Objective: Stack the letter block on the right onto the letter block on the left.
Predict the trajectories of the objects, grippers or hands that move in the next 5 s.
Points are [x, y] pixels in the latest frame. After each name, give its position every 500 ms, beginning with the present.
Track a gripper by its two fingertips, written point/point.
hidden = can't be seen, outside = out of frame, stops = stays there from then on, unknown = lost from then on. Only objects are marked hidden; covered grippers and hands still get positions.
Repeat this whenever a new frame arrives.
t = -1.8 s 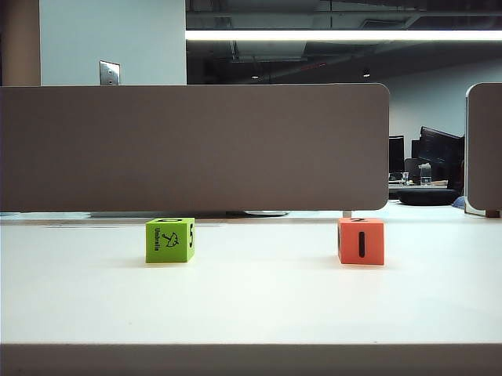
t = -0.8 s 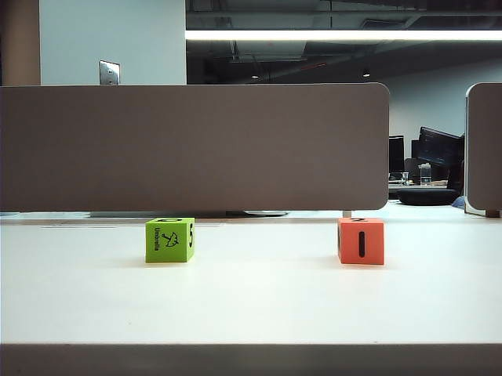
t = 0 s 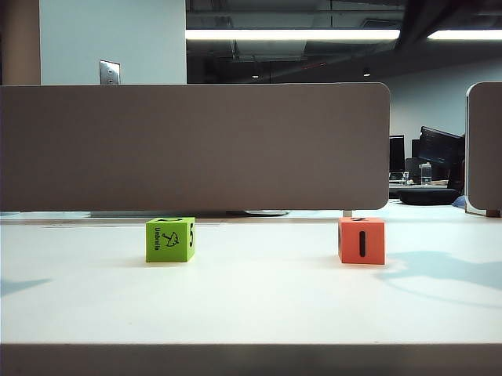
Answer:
orange letter block: [361, 241] [361, 241] [361, 241] [361, 241] [367, 241] [348, 227] [294, 172] [254, 191] [236, 255] [203, 272] [202, 273]
robot's right gripper: [404, 50]/[404, 50] [322, 126]/[384, 137] [325, 187]/[386, 194] [328, 226]/[389, 229] [342, 244]/[390, 244] [344, 243]/[383, 243] [274, 170]/[303, 175] [202, 136]/[227, 133] [232, 183]/[264, 164] [242, 194]/[291, 188] [223, 171]/[293, 187]

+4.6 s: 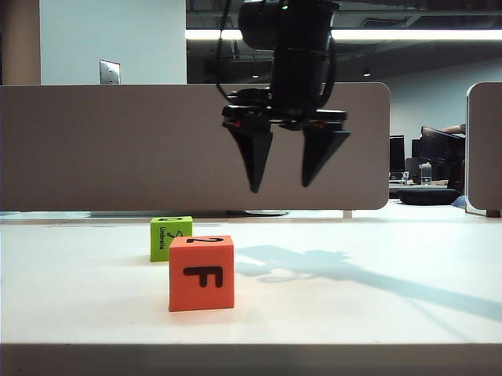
orange letter block: [202, 273] [202, 273] [202, 273] [202, 273] [204, 273] [210, 273] [229, 201] [206, 165] [183, 172] [179, 191] [170, 198]
robot's right gripper: [253, 194]/[304, 188] [201, 173]/[279, 187] [138, 204]/[230, 205] [151, 259]/[242, 248] [164, 266]/[253, 259] [181, 282]/[234, 277] [207, 209]/[246, 205] [188, 154]/[221, 159] [165, 171]/[198, 177] [161, 191]/[194, 196] [149, 189]/[198, 197]

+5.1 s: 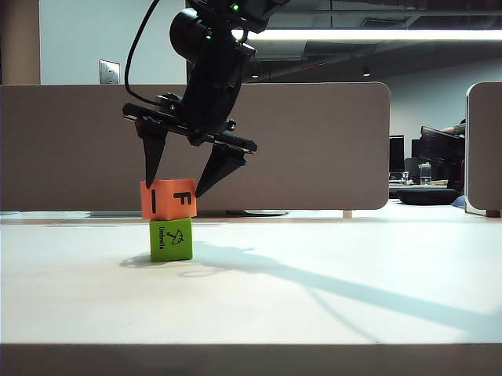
robot's left gripper: outside outside outside outside outside [1, 47]/[1, 47] outside outside outside outside outside
robot's right gripper: [147, 188]/[196, 197] [160, 149]/[207, 157] [217, 7]/[264, 18] outside outside [484, 6]/[484, 6] [458, 89]/[458, 89] [482, 125]/[482, 125] [500, 132]/[500, 132] outside outside

